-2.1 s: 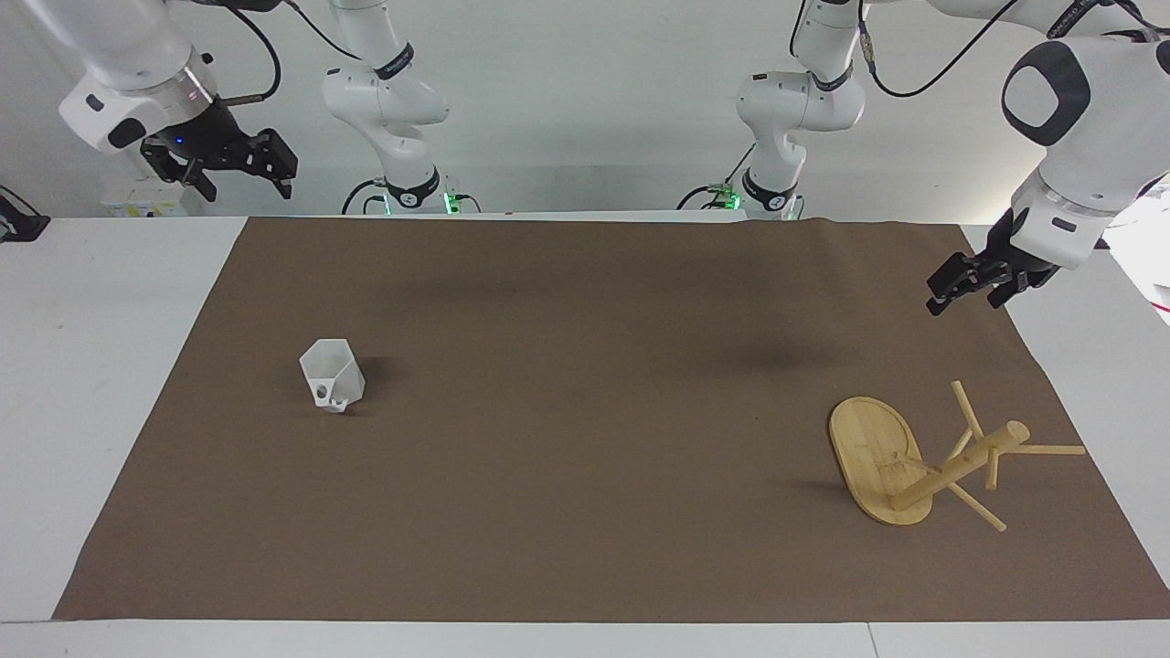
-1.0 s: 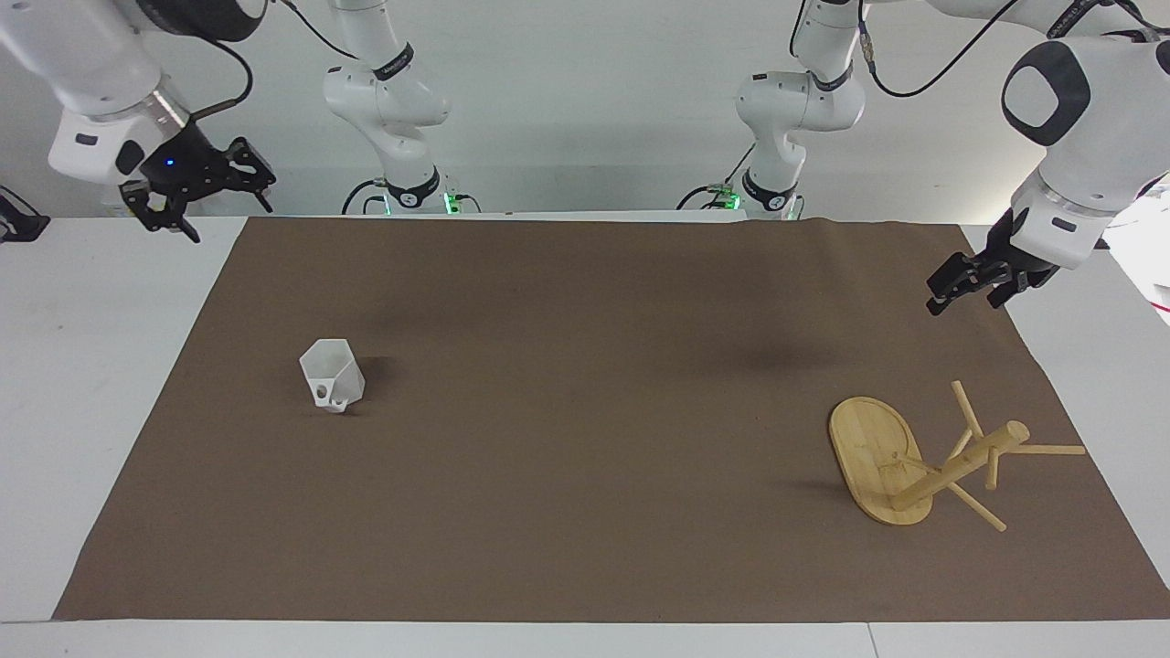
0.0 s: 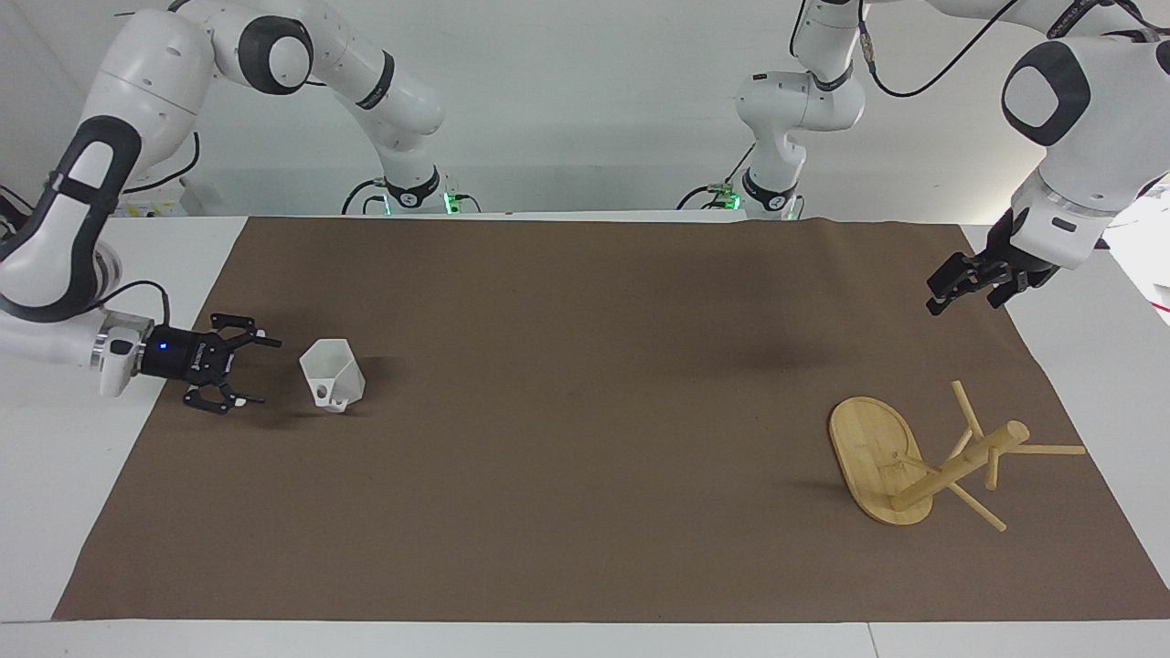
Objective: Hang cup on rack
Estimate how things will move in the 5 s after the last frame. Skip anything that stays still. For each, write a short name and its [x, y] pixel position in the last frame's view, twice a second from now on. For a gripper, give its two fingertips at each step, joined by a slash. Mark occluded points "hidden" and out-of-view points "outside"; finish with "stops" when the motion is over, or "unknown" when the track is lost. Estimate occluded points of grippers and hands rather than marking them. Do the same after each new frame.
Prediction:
white faceted cup: [333, 375] [333, 375] [333, 375] [333, 375] [334, 374] [347, 369] [458, 372] [544, 368] [604, 359] stops
robot's left gripper: [937, 309]/[993, 302] [937, 309]/[993, 302] [937, 309]/[993, 302] [937, 309]/[994, 303] [936, 310]/[993, 303] [931, 310]/[988, 304] [876, 317]/[936, 313] [713, 331]/[767, 322] [639, 339]/[687, 324] [613, 341]/[653, 325] [624, 347]/[627, 345]
robot's right gripper: [267, 400]/[282, 348] [304, 400]/[313, 353] [320, 400]/[327, 355] [335, 402]/[340, 357] [347, 398]/[351, 353] [370, 391]/[369, 355] [481, 396]/[476, 354] [600, 393]/[596, 351] [620, 385]/[615, 343] stops

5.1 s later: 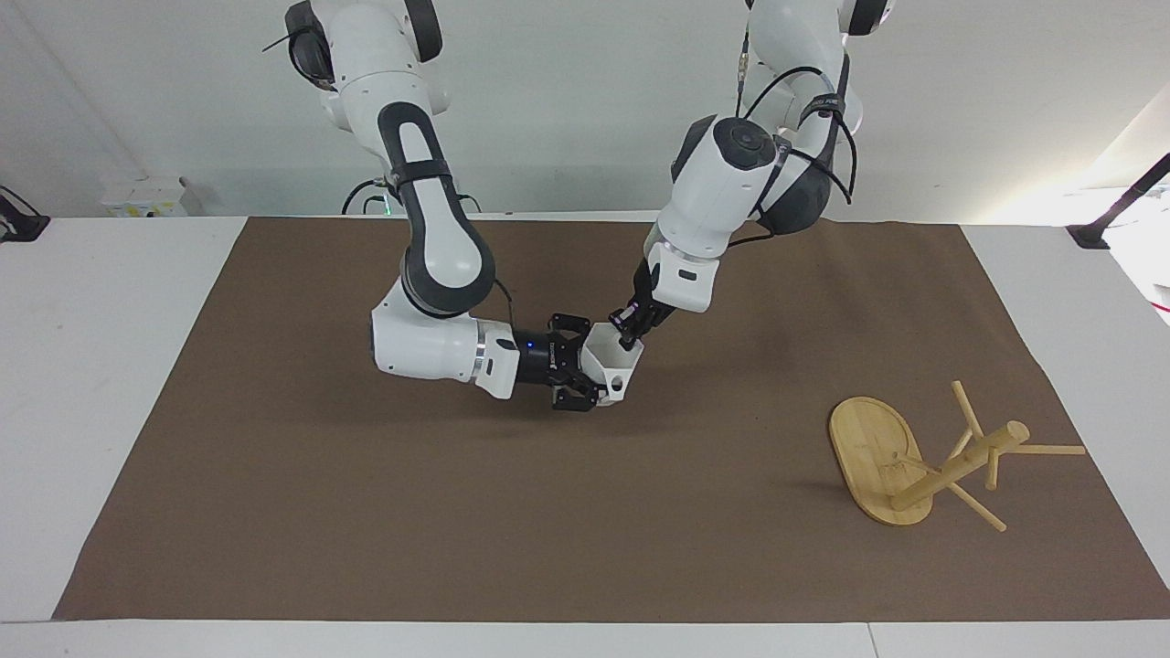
white faceted cup: [611, 362] [612, 365] [669, 383] [767, 411] [817, 430] [844, 434] [861, 442] [874, 450] [883, 460] [898, 473] [899, 475]
robot's left gripper: [625, 347]/[627, 346] [628, 351]/[630, 349] [668, 366]/[670, 365] [806, 388]/[808, 387] [826, 409]/[827, 408] [848, 410]/[848, 409] [860, 420]/[860, 419] [874, 428]/[874, 427] [893, 435]/[889, 425] [905, 431]/[895, 412] [893, 389]/[885, 372]
robot's right gripper: [620, 389]/[616, 347] [601, 399]/[596, 347] [429, 410]/[430, 358] [288, 395]/[313, 342] [212, 290]/[273, 252] [201, 227]/[272, 214] [195, 221]/[266, 216] stops

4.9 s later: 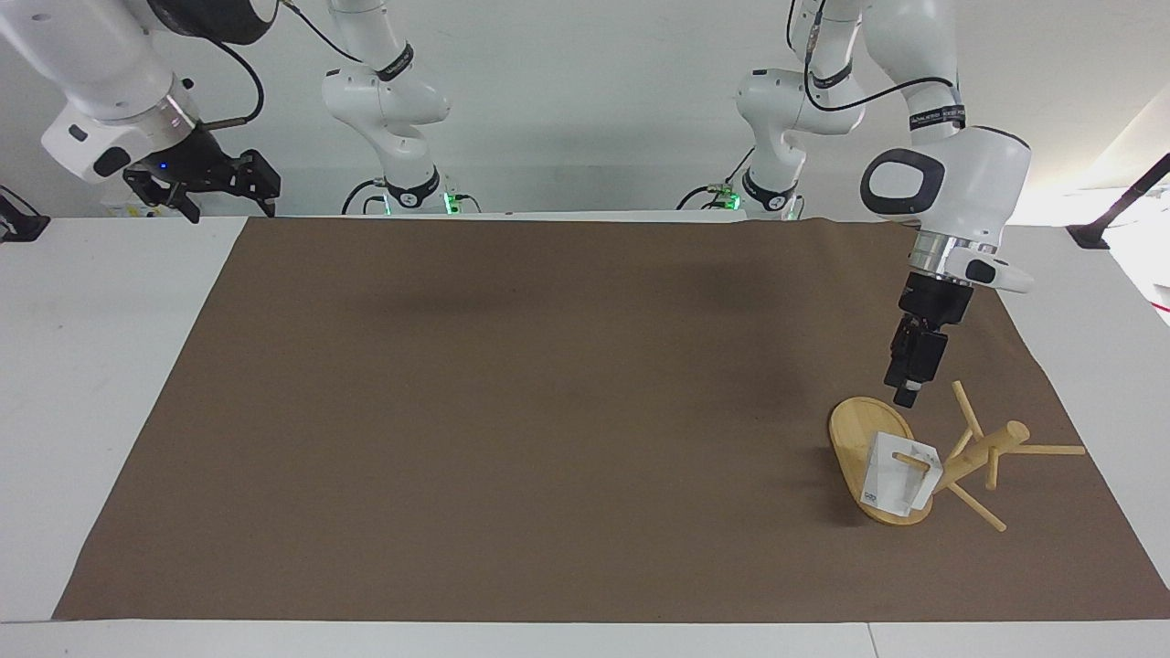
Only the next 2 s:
robot's left gripper: [907, 404]/[895, 387] [875, 366]/[881, 348] [906, 336]/[929, 312] [932, 311]/[965, 289] [950, 271]/[1005, 262]

